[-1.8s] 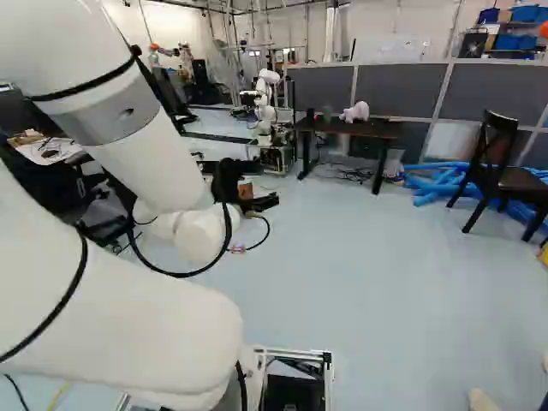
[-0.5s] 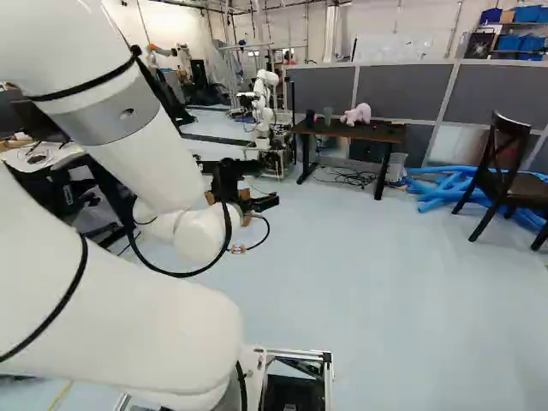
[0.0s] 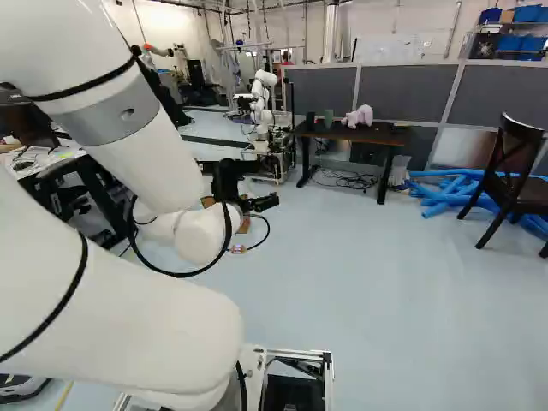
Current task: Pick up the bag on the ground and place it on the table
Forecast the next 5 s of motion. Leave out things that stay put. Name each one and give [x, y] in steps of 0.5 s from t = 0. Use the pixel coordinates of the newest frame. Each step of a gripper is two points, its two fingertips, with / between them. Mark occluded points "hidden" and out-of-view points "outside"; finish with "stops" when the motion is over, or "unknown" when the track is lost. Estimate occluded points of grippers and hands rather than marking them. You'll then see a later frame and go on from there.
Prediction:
brown paper bag: [226, 215] [224, 222] [223, 230] [231, 237] [244, 246] [246, 258] [249, 271] [253, 283] stops
black two-finger gripper: [197, 204]/[276, 198] [197, 204]/[276, 198] [197, 204]/[276, 198] [197, 204]/[276, 198] [197, 204]/[276, 198] [197, 204]/[276, 198] [197, 204]/[276, 198] [196, 204]/[275, 197] [194, 204]/[273, 194] [193, 209]/[273, 195] [194, 215]/[272, 201]

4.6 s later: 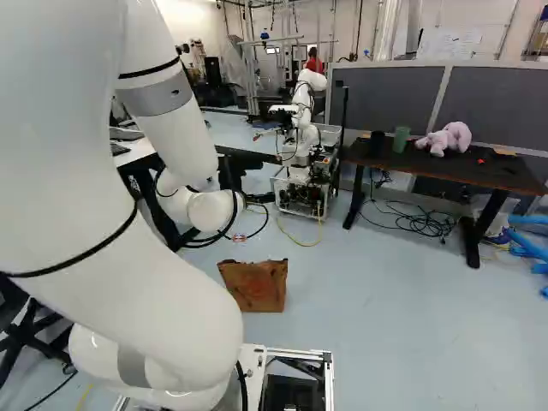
black two-finger gripper: [193, 210]/[273, 196] [195, 216]/[272, 202] [196, 222]/[271, 208] [198, 228]/[270, 214] [203, 232]/[267, 219] [209, 236]/[265, 224] [217, 241]/[263, 228] [227, 248]/[262, 232] [233, 259]/[261, 240] [236, 270]/[260, 249] [238, 275]/[259, 254]

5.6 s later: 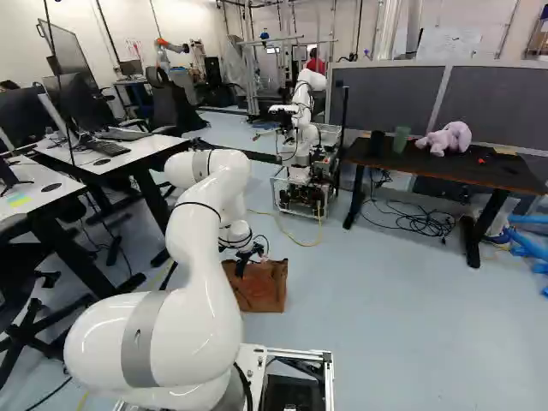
brown paper bag: [253, 285] [253, 285] [253, 285] [254, 285] [254, 284] [255, 282] [255, 282] [254, 281] [253, 279] [251, 276] [250, 272]
black two-finger gripper: [239, 278]/[259, 257] [242, 283]/[256, 262] [247, 287]/[253, 269] [250, 285]/[252, 273] [250, 280]/[252, 274] [250, 276]/[252, 273] [250, 274]/[251, 272] [249, 272]/[250, 270] [247, 270]/[249, 267] [245, 266]/[247, 264] [244, 263]/[245, 260]

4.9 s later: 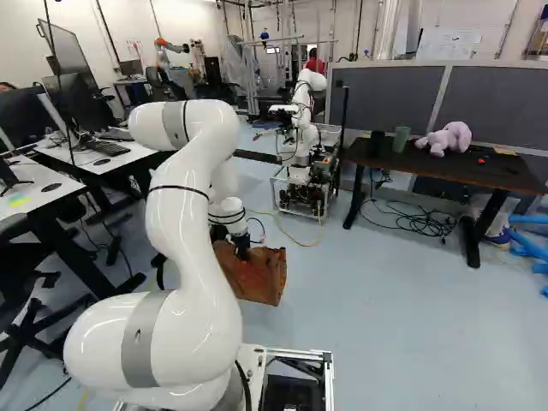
brown paper bag: [250, 273] [248, 270] [246, 267] [245, 265] [243, 263] [240, 261] [237, 260] [236, 258] [235, 254] [233, 247] [236, 235]
black two-finger gripper: [244, 264]/[246, 261] [242, 260]/[244, 258] [240, 257]/[242, 255] [239, 255]/[240, 252] [237, 252]/[238, 250] [234, 251]/[236, 249] [230, 249]/[233, 247] [229, 246]/[231, 244] [227, 241]/[230, 239] [226, 235]/[229, 232] [229, 222]/[232, 220]

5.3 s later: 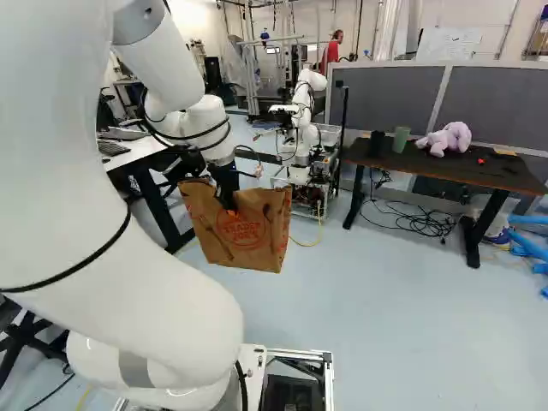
brown paper bag: [238, 227] [240, 218] [240, 212] [238, 207] [236, 202] stops
black two-finger gripper: [231, 215]/[234, 212] [234, 207]/[237, 204] [234, 200]/[236, 198] [232, 194]/[234, 191] [228, 187]/[231, 185] stops

